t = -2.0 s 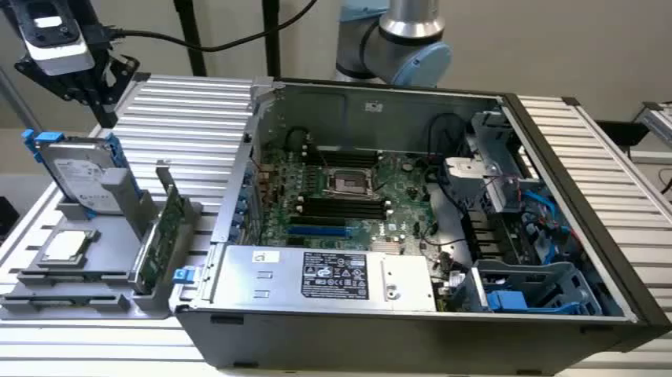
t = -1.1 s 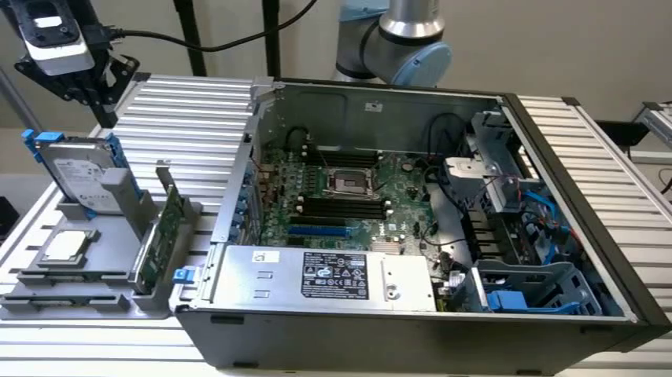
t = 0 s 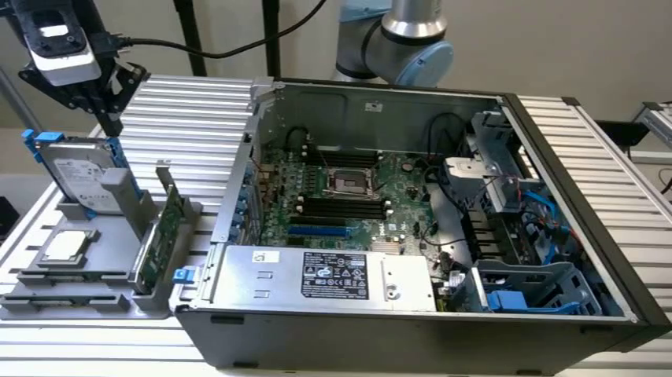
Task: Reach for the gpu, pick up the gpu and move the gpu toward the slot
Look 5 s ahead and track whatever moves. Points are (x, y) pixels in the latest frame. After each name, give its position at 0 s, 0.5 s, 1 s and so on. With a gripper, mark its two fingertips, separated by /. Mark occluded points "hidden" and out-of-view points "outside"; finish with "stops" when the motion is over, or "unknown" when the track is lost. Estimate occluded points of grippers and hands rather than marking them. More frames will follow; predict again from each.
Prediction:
black two-finger gripper: (110, 135)/(117, 133) (114, 144)/(120, 142) (115, 154)/(122, 152) (116, 166)/(123, 163) (116, 177)/(123, 174) (116, 186)/(125, 184) (120, 188)/(128, 186) (120, 188)/(128, 186) (119, 188)/(129, 187) (113, 187)/(134, 188) (108, 187)/(139, 189)

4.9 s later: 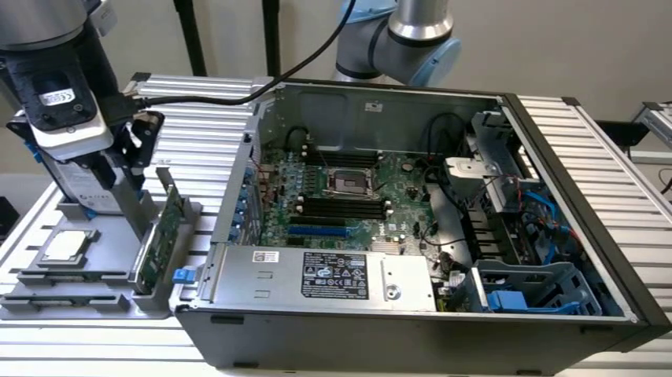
black two-finger gripper: (108, 186)/(139, 188) (108, 191)/(143, 193) (110, 196)/(146, 198) (113, 201)/(149, 203) (116, 206)/(151, 207) (118, 211)/(154, 212) (120, 216)/(156, 217) (122, 221)/(157, 222) (124, 226)/(159, 227) (128, 232)/(162, 233) (130, 236)/(163, 237)

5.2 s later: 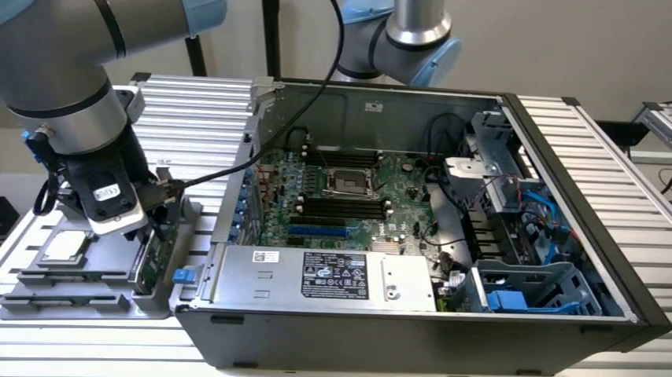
black two-finger gripper: (131, 238)/(164, 239) (133, 239)/(165, 240) (138, 241)/(164, 241) (143, 242)/(161, 242) (144, 242)/(160, 242) (144, 242)/(160, 242) (145, 242)/(159, 242) (144, 242)/(159, 242) (143, 240)/(158, 240) (141, 236)/(157, 236) (140, 226)/(156, 226)

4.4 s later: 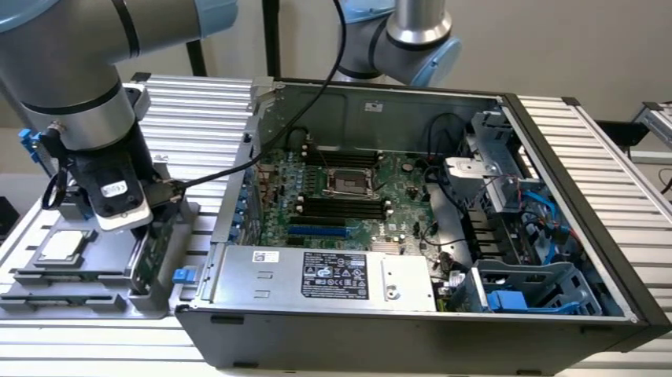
green graphics card: (155, 232) (154, 226) (152, 220) (151, 214) (152, 207) (157, 197) (164, 185) (174, 172) (191, 158) (209, 150) (229, 145)
black two-finger gripper: (142, 238)/(158, 238) (141, 228)/(156, 228) (139, 217)/(155, 217) (138, 207)/(154, 207) (139, 195)/(156, 196) (143, 182)/(161, 182) (150, 167)/(170, 168) (161, 152)/(181, 153) (179, 137)/(200, 139) (201, 131)/(222, 133) (223, 128)/(244, 130)

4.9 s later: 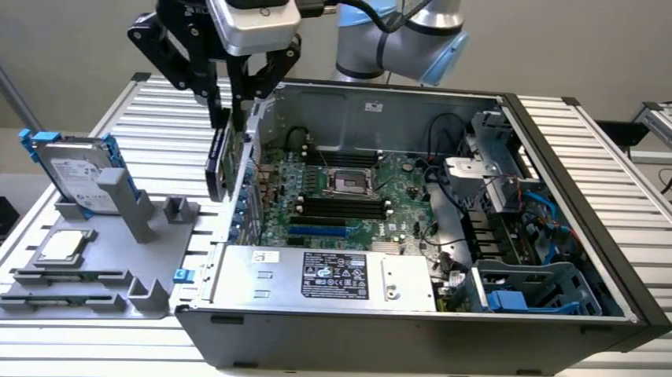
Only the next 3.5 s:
green graphics card: (225, 146) (248, 144) (271, 143) (294, 141) (313, 139) (332, 139) (350, 141) (371, 145)
black two-finger gripper: (218, 128)/(239, 130) (241, 127)/(261, 129) (264, 126)/(284, 128) (287, 125)/(306, 127) (306, 122)/(324, 124) (324, 123)/(342, 125) (342, 126)/(360, 129) (363, 130)/(380, 132)

